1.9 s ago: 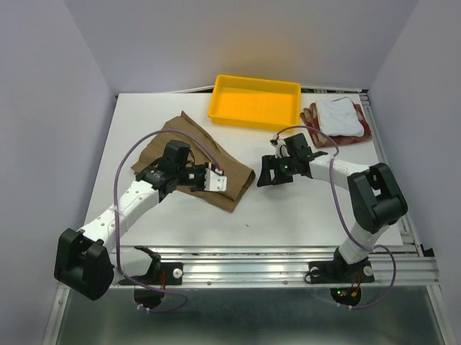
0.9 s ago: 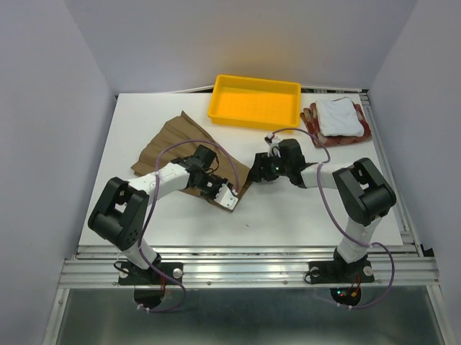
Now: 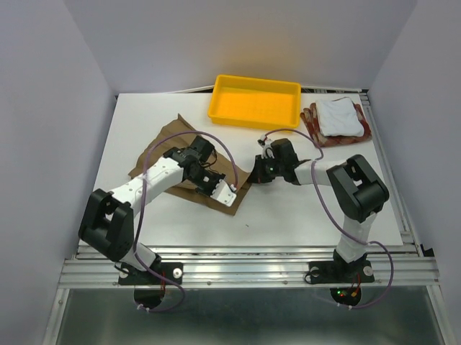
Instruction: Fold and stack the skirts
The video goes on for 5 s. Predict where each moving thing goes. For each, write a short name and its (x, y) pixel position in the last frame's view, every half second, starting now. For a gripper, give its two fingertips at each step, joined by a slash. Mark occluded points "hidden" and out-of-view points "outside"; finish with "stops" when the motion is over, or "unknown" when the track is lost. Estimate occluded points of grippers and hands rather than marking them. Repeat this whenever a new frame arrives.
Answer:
brown pleated skirt: (191, 166) (188, 172) (187, 175) (187, 175) (186, 176) (184, 179) (184, 183) (184, 185) (184, 185) (184, 185) (196, 175)
robot's left gripper: (222, 194)/(222, 194) (226, 212)/(226, 212) (227, 209)/(227, 209) (226, 207)/(226, 207) (225, 205)/(225, 205) (227, 212)/(227, 212) (236, 206)/(233, 213) (193, 148)/(197, 161) (151, 196)/(157, 206) (146, 203)/(151, 210) (155, 189)/(155, 190)
robot's right gripper: (250, 180)/(250, 180) (248, 180)/(248, 180) (257, 182)/(260, 182) (250, 186)/(256, 187) (247, 184)/(247, 184) (246, 183)/(246, 183) (260, 184)/(263, 184) (237, 176)/(242, 174) (240, 196)/(247, 191) (235, 203)/(238, 196) (244, 211)/(244, 210)

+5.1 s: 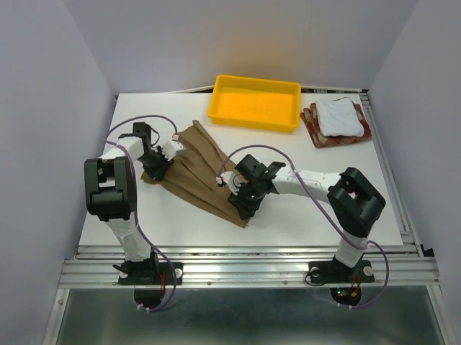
brown pleated skirt: (199, 172) (203, 171) (207, 177) (213, 190) (221, 192) (225, 190) stops
robot's left gripper: (160, 175)/(162, 179) (145, 138)/(159, 156) (158, 149)/(165, 153) (175, 184)/(175, 184) (192, 167)/(192, 167) (183, 167)/(183, 167) (192, 178)/(192, 178) (194, 179)/(194, 179) (195, 181)/(195, 181) (175, 170)/(181, 170) (211, 204)/(212, 216)
robot's right gripper: (241, 219)/(244, 212) (238, 174)/(241, 167) (242, 190)/(244, 187) (240, 225)/(242, 222) (238, 172)/(242, 169) (213, 168)/(217, 167) (199, 179)/(205, 178) (202, 181)/(202, 180) (195, 180)/(195, 180) (190, 184)/(200, 184) (225, 194)/(231, 191)

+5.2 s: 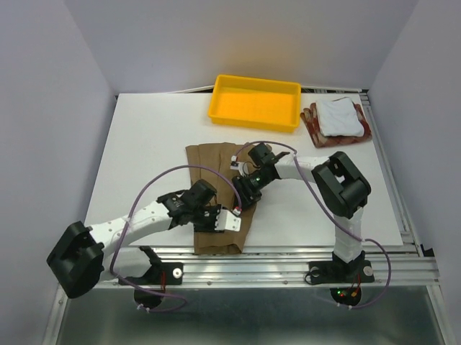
brown pleated skirt: (225, 191) (226, 178) (226, 178) (227, 185) (227, 189) (225, 187) (225, 188) (225, 188) (219, 194) (220, 201) (227, 209)
robot's left gripper: (216, 221)/(215, 228) (222, 205)/(220, 220) (233, 221)/(231, 241) (230, 236)/(228, 253) (230, 244)/(230, 245) (229, 235)/(229, 236) (233, 228)/(229, 249) (235, 230)/(232, 250) (232, 239)/(231, 244) (234, 246)/(232, 251) (237, 230)/(235, 235)
robot's right gripper: (235, 211)/(241, 210) (244, 187)/(250, 187) (240, 215)/(245, 212) (240, 224)/(243, 224) (241, 230)/(244, 230) (240, 211)/(245, 207) (239, 212)/(243, 210) (237, 211)/(241, 210) (235, 215)/(239, 214) (228, 177)/(235, 171) (225, 168)/(230, 164)

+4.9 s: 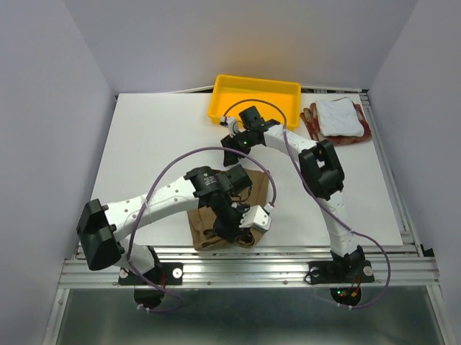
brown pleated skirt: (227, 210) (226, 205) (226, 201) (226, 200) (226, 199) (226, 199) (246, 180) (254, 174) stops
robot's left gripper: (235, 238)/(234, 243) (236, 197)/(235, 201) (230, 177)/(229, 181) (228, 173)/(226, 182) (213, 140)/(216, 152) (216, 191)/(219, 192) (236, 171)/(239, 171) (228, 141)/(243, 152) (239, 146)/(245, 168) (264, 192)/(260, 212) (267, 192)/(267, 196)
robot's right gripper: (224, 166)/(231, 160) (225, 182)/(226, 181) (225, 184)/(226, 183) (222, 178)/(228, 172) (249, 144)/(259, 140) (234, 199)/(239, 197) (255, 181)/(262, 184) (268, 155)/(281, 155) (290, 174)/(308, 182) (288, 187)/(302, 200) (282, 185)/(294, 197)

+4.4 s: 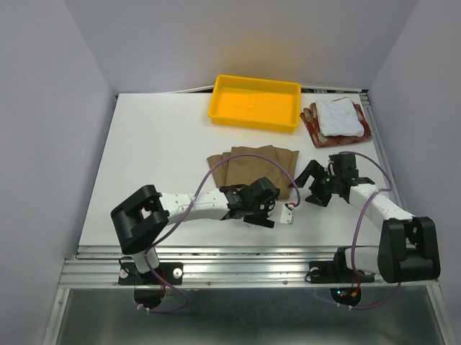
brown pleated skirt: (254, 173) (254, 172) (254, 172) (254, 170) (251, 173) (246, 177) (246, 179) (247, 180) (248, 180) (250, 180) (252, 180)
robot's left gripper: (262, 192)/(258, 213) (268, 191)/(267, 201) (265, 194)/(265, 194) (267, 184)/(267, 184) (265, 189)/(265, 189) (262, 193)/(262, 193) (257, 198)/(257, 198) (254, 202)/(253, 202) (213, 147)/(224, 155) (197, 195)/(216, 190) (215, 187)/(231, 181)
robot's right gripper: (290, 185)/(304, 198) (283, 186)/(295, 198) (279, 186)/(290, 194) (274, 182)/(281, 192) (264, 175)/(269, 186) (261, 174)/(266, 181) (260, 175)/(265, 180) (258, 188)/(259, 189) (267, 187)/(269, 187) (270, 187)/(272, 188) (271, 187)/(273, 188)

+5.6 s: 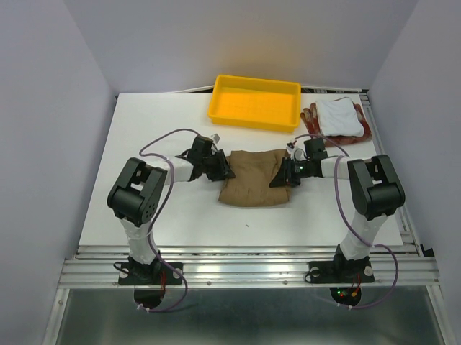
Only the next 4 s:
brown pleated skirt: (255, 178) (277, 160) (299, 134) (326, 109) (329, 114) (329, 115) stops
robot's left gripper: (230, 177)/(234, 176) (254, 160)/(254, 160) (282, 131)/(282, 131) (308, 111)/(308, 111) (309, 118)/(309, 119) (295, 124)/(309, 132) (275, 102)/(289, 110) (211, 100)/(229, 103) (171, 128)/(192, 135)
robot's right gripper: (272, 186)/(274, 186) (290, 176)/(293, 176) (313, 139)/(317, 139) (344, 113)/(348, 113) (349, 114)/(353, 113) (354, 116)/(358, 115) (362, 102)/(386, 102) (354, 96)/(377, 93) (309, 150)/(327, 147)

